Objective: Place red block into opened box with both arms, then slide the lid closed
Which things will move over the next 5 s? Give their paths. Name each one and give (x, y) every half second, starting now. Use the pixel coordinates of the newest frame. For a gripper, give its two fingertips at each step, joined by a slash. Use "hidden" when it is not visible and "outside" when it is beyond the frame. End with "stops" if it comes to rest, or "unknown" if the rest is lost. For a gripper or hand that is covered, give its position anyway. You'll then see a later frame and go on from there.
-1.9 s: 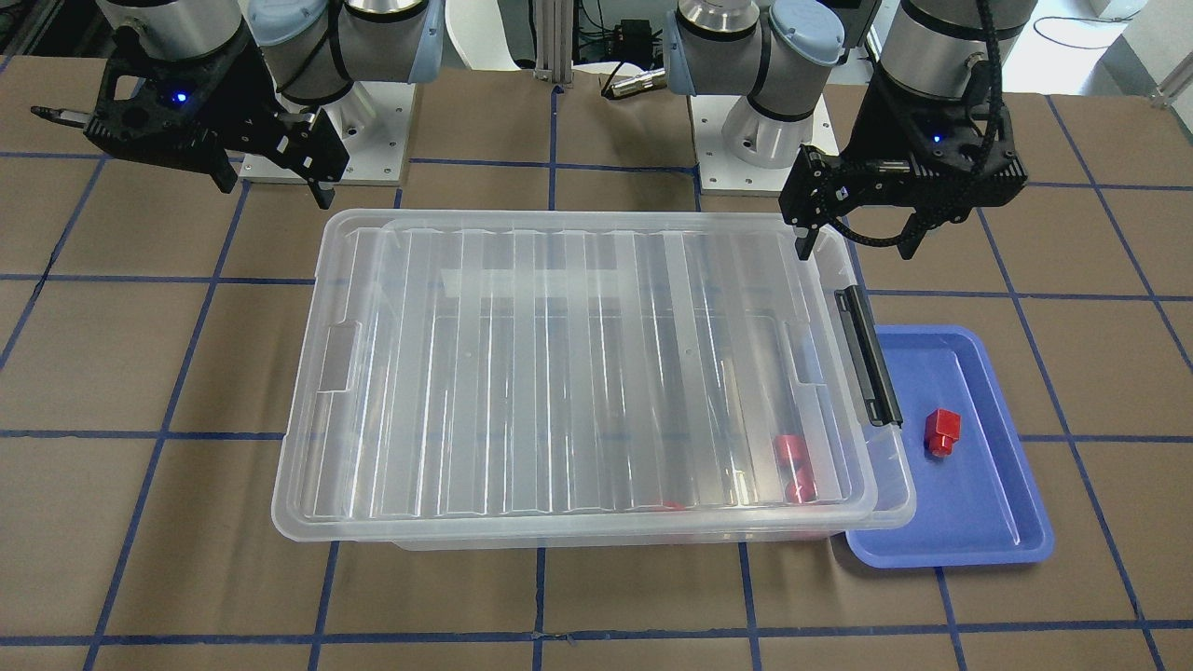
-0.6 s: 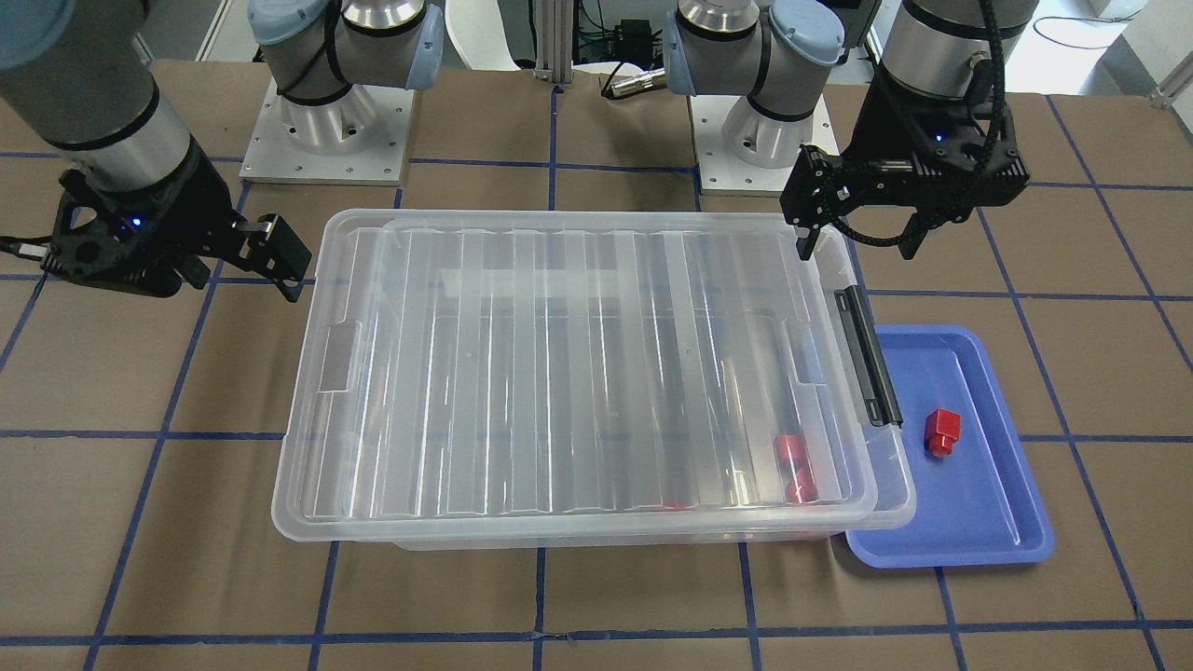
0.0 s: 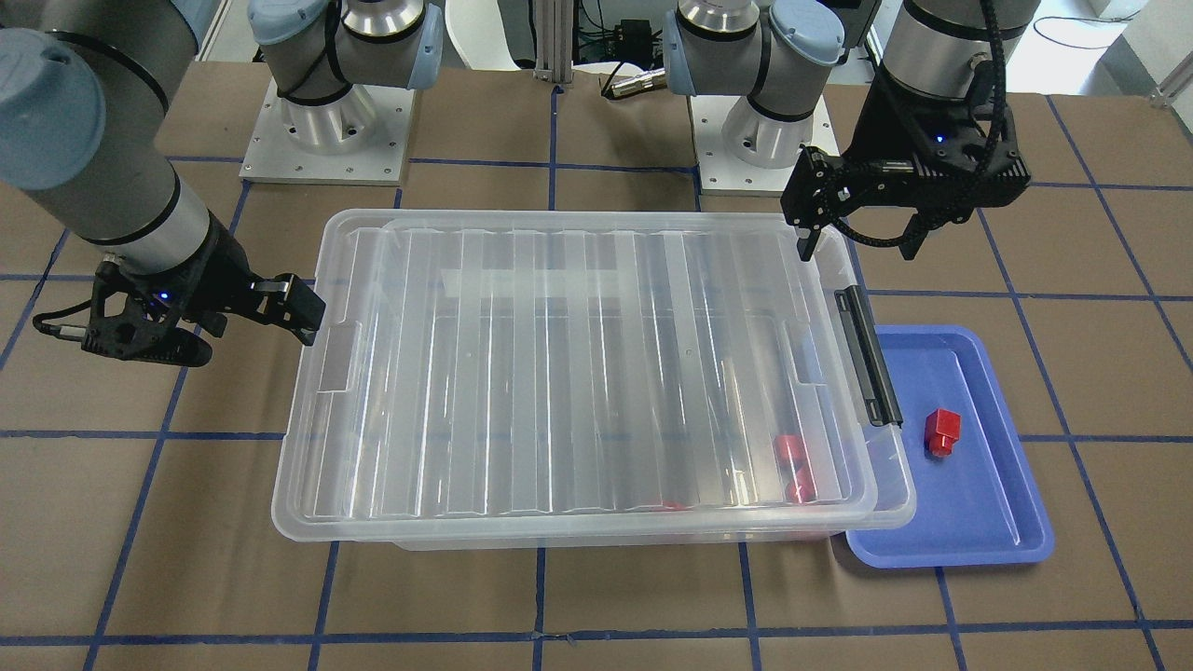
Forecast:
clear plastic lid: (572, 365) (572, 365) (572, 365) (570, 365) (545, 365) (509, 365) (474, 365) (448, 364) (427, 361) (418, 360) (417, 360)
robot's right gripper: (309, 337)/(226, 328) (317, 353)/(236, 345) (320, 362)/(241, 354) (320, 371)/(242, 363) (299, 381)/(218, 376) (245, 384)/(163, 380) (209, 382)/(126, 378) (178, 379)/(95, 377) (163, 377)/(79, 376) (153, 370)/(67, 369) (152, 365)/(64, 364)

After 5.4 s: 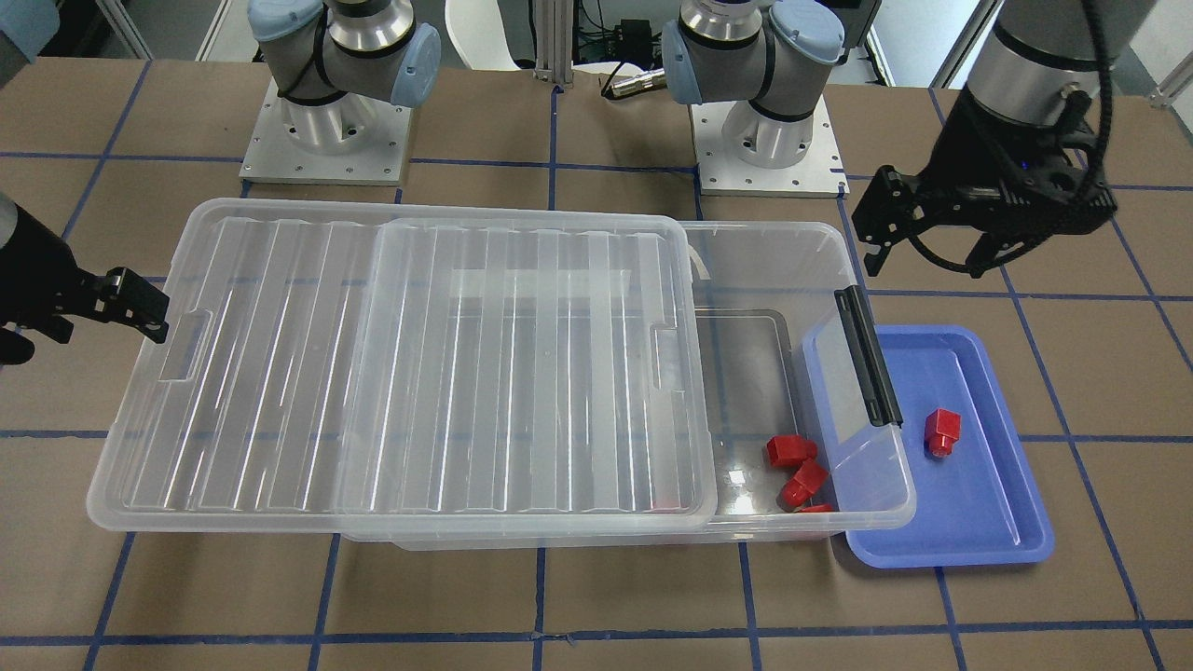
red block: (943, 432) (943, 432) (943, 432) (945, 433) (951, 438) (955, 426) (957, 400) (890, 378) (797, 364) (774, 368) (763, 373)
robot's left gripper: (968, 274)/(876, 272) (1030, 327)/(955, 322) (1005, 389)/(939, 379) (988, 434)/(928, 424) (960, 443)/(925, 436) (981, 445)/(956, 440) (1002, 411)/(974, 405) (884, 366)/(855, 363) (797, 359)/(771, 358) (775, 365)/(750, 363) (770, 369)/(746, 368)
robot's right gripper: (161, 333)/(73, 332) (200, 239)/(108, 233) (244, 199)/(152, 190) (262, 194)/(170, 185) (294, 192)/(203, 182) (317, 186)/(226, 176) (323, 180)/(232, 170) stops

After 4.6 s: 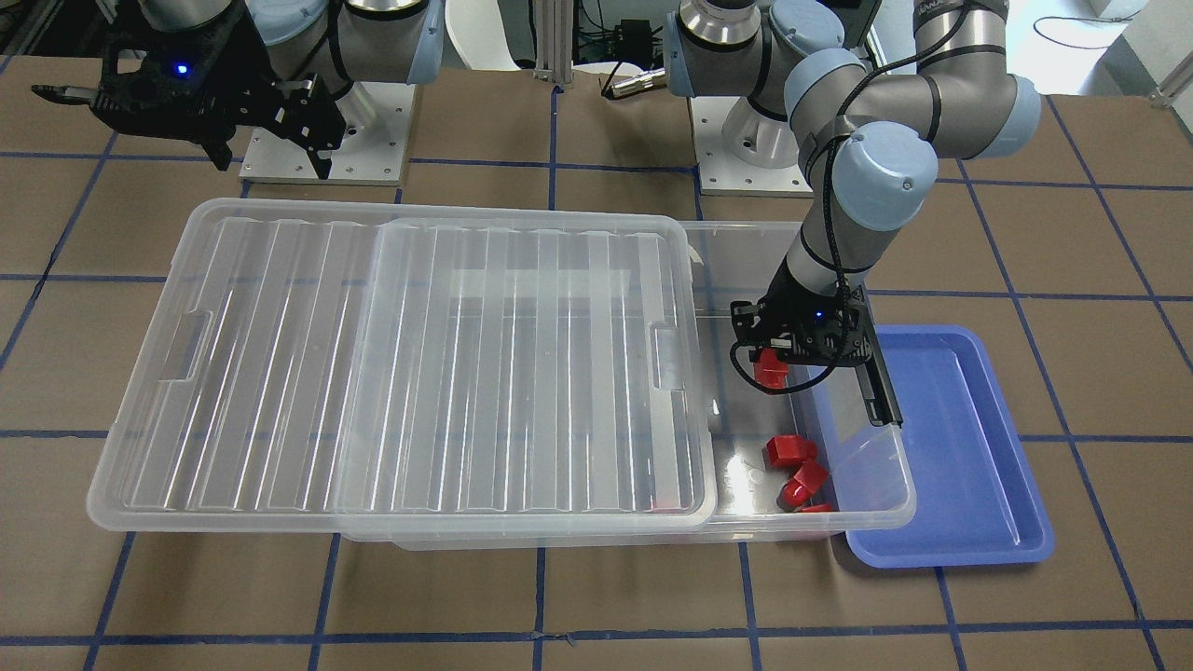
clear plastic lid: (416, 360) (416, 360) (416, 360) (416, 360) (416, 360) (416, 360) (416, 360) (416, 360) (416, 360) (427, 360) (458, 362)
red block: (770, 369) (762, 374) (754, 378) stops
robot's left gripper: (775, 366)/(751, 365) (768, 370)/(745, 369) (764, 375)/(741, 373) (766, 377)/(737, 375) (788, 386)/(747, 383) (864, 340)/(782, 334) (894, 268)/(803, 260) stops
robot's right gripper: (322, 174)/(231, 165) (321, 177)/(231, 167) (325, 180)/(235, 171) (321, 182)/(232, 172) (316, 186)/(226, 176) (274, 204)/(182, 195) (150, 257)/(54, 254) (94, 307)/outside (107, 329)/(18, 336) (136, 335)/(53, 341) (161, 335)/(82, 336)

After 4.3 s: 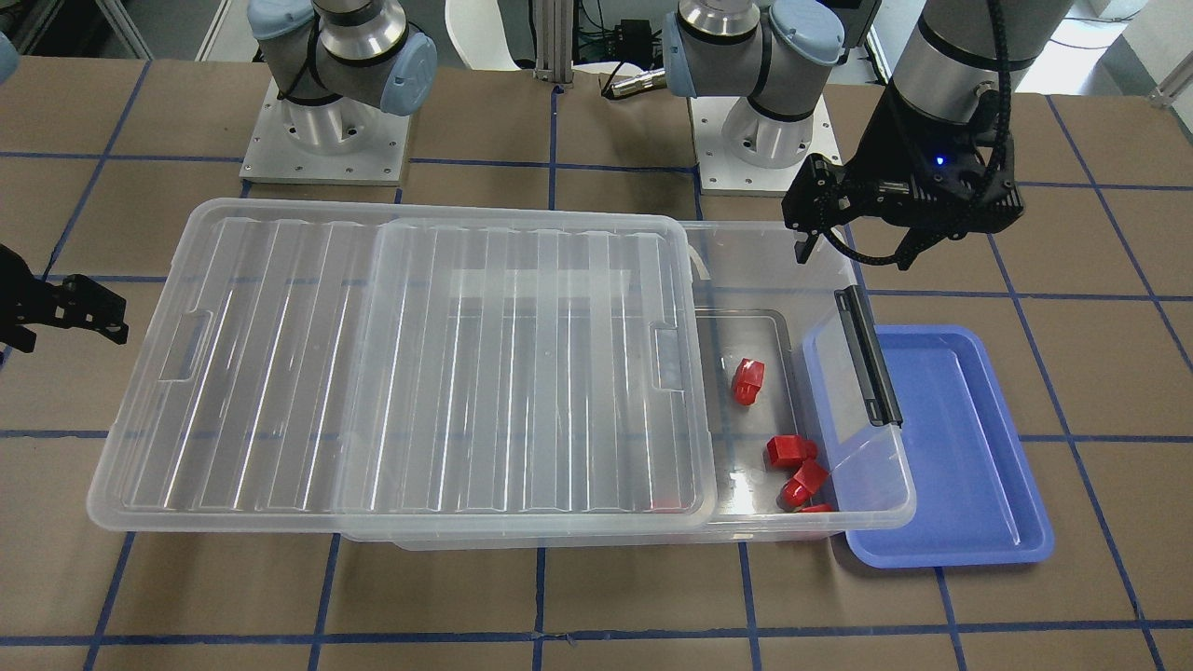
clear plastic lid: (416, 360) (447, 362) (478, 363) (509, 365) (537, 365) (564, 365) (580, 365) stops
robot's right gripper: (122, 335)/(36, 342) (153, 333)/(73, 336) (184, 339)/(105, 338) (238, 346)/(161, 342) (284, 349)/(209, 342) (302, 350)/(227, 342) (286, 356)/(205, 349) (261, 275)/(172, 264) (323, 207)/(235, 187) (339, 192)/(253, 172) (339, 191)/(253, 172)

